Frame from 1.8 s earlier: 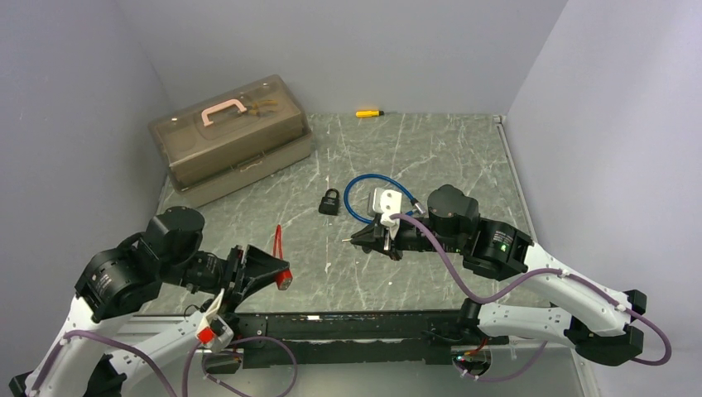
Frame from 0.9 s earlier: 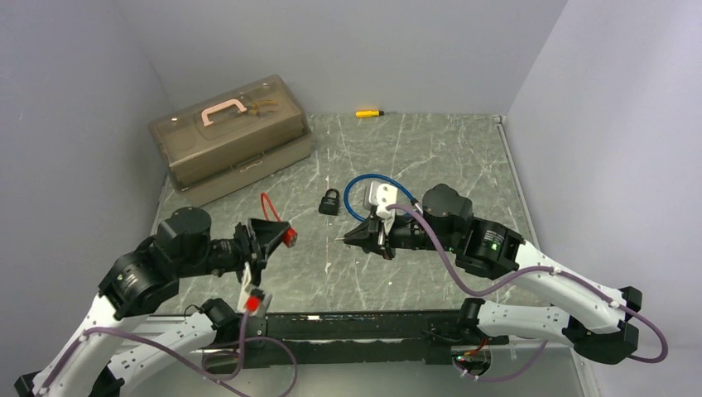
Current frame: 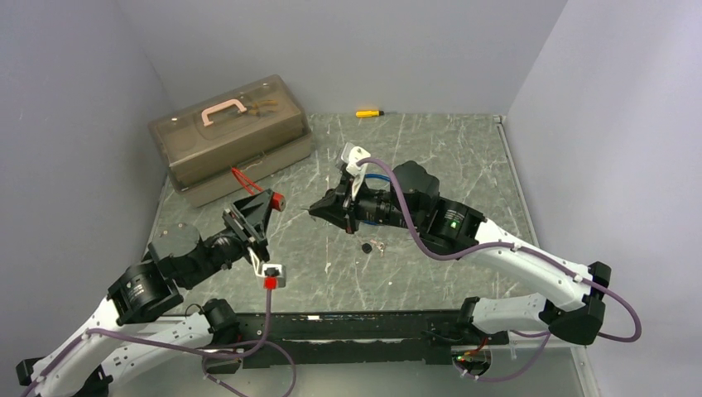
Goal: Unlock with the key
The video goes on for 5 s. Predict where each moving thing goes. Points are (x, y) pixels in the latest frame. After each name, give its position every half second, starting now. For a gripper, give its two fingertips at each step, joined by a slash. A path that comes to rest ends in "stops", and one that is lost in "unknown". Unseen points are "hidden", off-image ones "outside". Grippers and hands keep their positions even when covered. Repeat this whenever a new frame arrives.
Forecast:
small silver key on ring: (308, 211) (303, 211) (298, 212) (297, 212) (296, 211) (295, 209) (294, 208) (291, 206) (288, 205) (283, 208) (291, 222)
robot's right gripper: (310, 209)/(310, 208) (306, 208)/(306, 207) (300, 208)/(301, 208) (297, 209)/(297, 208) (297, 208)/(297, 208) (297, 206)/(297, 205) (294, 204)/(295, 204) (291, 204)/(291, 204) (288, 203)/(288, 202) (283, 207)/(283, 207) (290, 220)/(291, 220)

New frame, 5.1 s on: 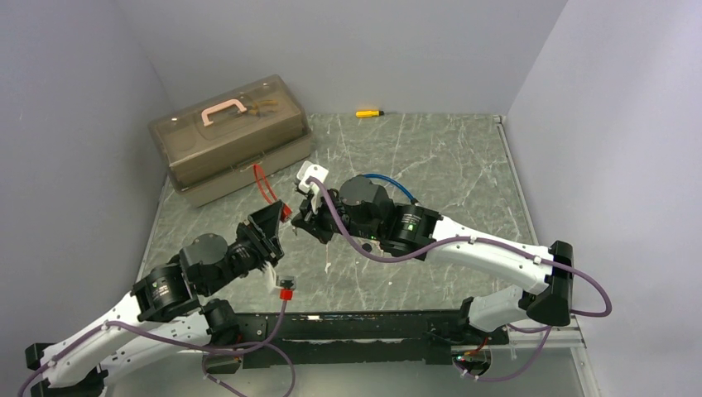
red cable padlock: (278, 205) (278, 203) (267, 195) (293, 263) (309, 294) (307, 292) (307, 291) (307, 270) (310, 218) (285, 196) (275, 187)
small silver key on ring: (293, 224) (295, 223) (296, 219) (333, 214) (359, 205) (366, 200) (368, 198) (368, 195) (367, 188) (343, 193) (322, 201)
robot's left gripper: (281, 204)/(278, 209) (283, 199)/(280, 204) (269, 195)/(267, 202) (292, 263)/(288, 272) (316, 277)/(312, 298) (316, 277)/(309, 309) (314, 281)/(309, 307) (316, 285)/(314, 295) (325, 224)/(324, 236) (281, 183)/(280, 196) (281, 185)/(280, 197)
robot's right gripper: (292, 222)/(292, 221) (291, 223)/(291, 222) (297, 215)/(297, 214) (346, 204)/(347, 203) (361, 198)/(361, 198) (367, 194)/(368, 194) (370, 191)/(371, 191) (372, 190)/(372, 189) (371, 184)/(371, 183) (347, 190)/(347, 189) (323, 194)/(323, 193)

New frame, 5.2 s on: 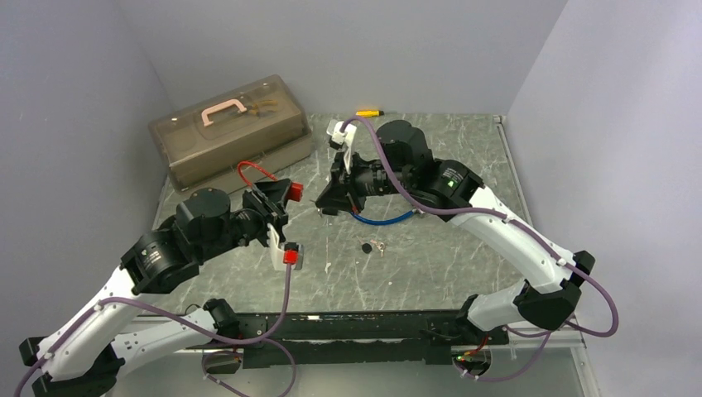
robot's left gripper: (290, 184)/(289, 195) (299, 188)/(298, 198) (298, 187)/(297, 197) (298, 184)/(297, 194) (301, 187)/(300, 197) (301, 187)/(300, 197) (300, 187)/(299, 197) (300, 188)/(299, 198) stops

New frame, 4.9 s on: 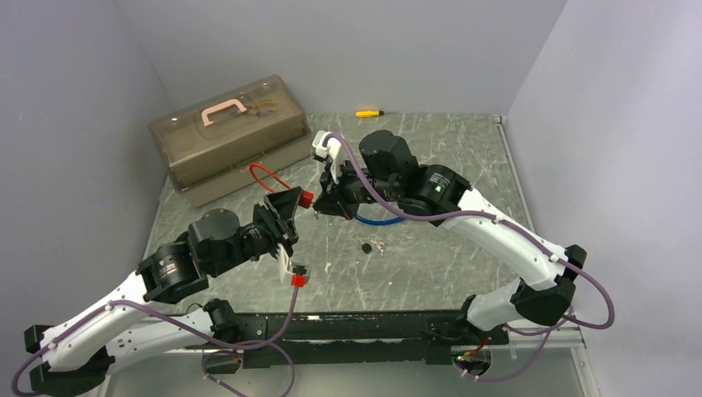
red cable padlock: (294, 193) (295, 193) (295, 195) (295, 197) (299, 199) (300, 202) (300, 204) (302, 204) (304, 204) (303, 199) (300, 195)
robot's left gripper: (302, 192)/(300, 200) (303, 192)/(301, 200) (301, 192)/(298, 200) (303, 198)/(300, 205) (308, 201)/(303, 206) (306, 202)/(302, 208) (306, 204)/(302, 211) (313, 210)/(310, 217) (309, 201)/(307, 210) (307, 197)/(306, 205) (307, 194)/(306, 203)
robot's right gripper: (314, 206)/(314, 206) (314, 207)/(314, 206) (311, 207)/(311, 206) (312, 213)/(313, 212) (316, 216)/(316, 216) (312, 216)/(313, 215) (313, 216)/(313, 216) (308, 204)/(316, 192) (311, 212)/(321, 193) (313, 208)/(322, 193) (308, 203)/(312, 196)

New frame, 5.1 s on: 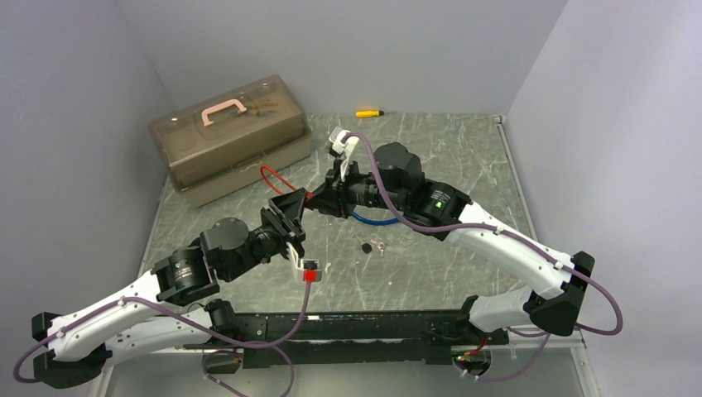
red cable padlock: (299, 194) (306, 209) (308, 221) (301, 228) (295, 233) (294, 233) (294, 233) (296, 221) (297, 213) stops
small silver key on ring: (317, 205) (324, 217) (326, 226) (320, 231) (315, 236) (314, 236) (314, 236) (318, 220) (321, 211) (321, 209) (316, 207)
robot's left gripper: (306, 193)/(305, 202) (297, 175)/(304, 214) (302, 203)/(303, 246) (306, 225)/(305, 253) (307, 237)/(307, 247) (306, 241)/(305, 251) (303, 237)/(304, 243) (304, 224)/(305, 231) (306, 215)/(308, 222) stops
robot's right gripper: (308, 200)/(310, 197) (315, 212)/(317, 208) (318, 224)/(319, 219) (311, 228)/(311, 223) (305, 238)/(305, 232) (304, 241)/(304, 235) (303, 236)/(306, 216) (346, 181)/(346, 181) (331, 181)/(331, 181) (321, 187)/(322, 187) (313, 189)/(313, 189)

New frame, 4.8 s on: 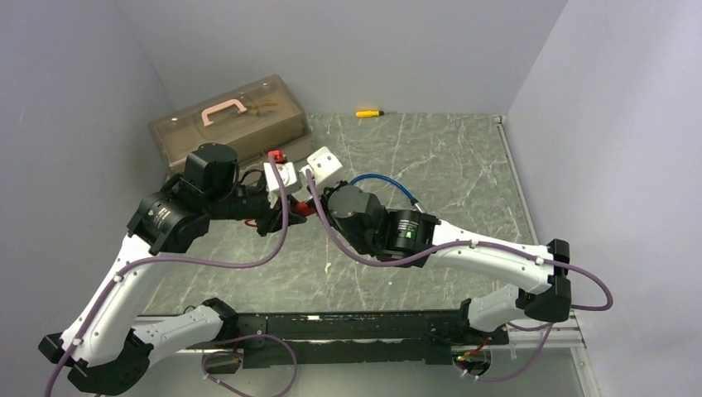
red cable padlock: (296, 211) (290, 213) (288, 214) (292, 214) (292, 216) (293, 218) (294, 220) (294, 220) (294, 220) (292, 222) (288, 229)
small silver key on ring: (320, 207) (312, 207) (310, 206) (315, 208) (316, 212) (317, 216) (319, 219) (320, 219) (319, 219) (315, 221) (310, 227)
robot's left gripper: (305, 212)/(306, 219) (301, 214)/(303, 220) (299, 212)/(301, 218) (302, 215)/(303, 221) (305, 221)/(306, 228) (306, 224)/(306, 231) (305, 225)/(305, 232) (305, 225)/(305, 232) (305, 225)/(305, 232) (304, 226)/(304, 233) (301, 232)/(301, 238)
robot's right gripper: (315, 189)/(316, 189) (310, 188)/(310, 188) (307, 183)/(308, 182) (342, 185)/(355, 175) (329, 207)/(337, 193) (317, 222)/(319, 210) (317, 217)/(319, 211) (321, 211)/(322, 209) (320, 215)/(320, 212) (318, 216)/(318, 216) (310, 223)/(310, 223)

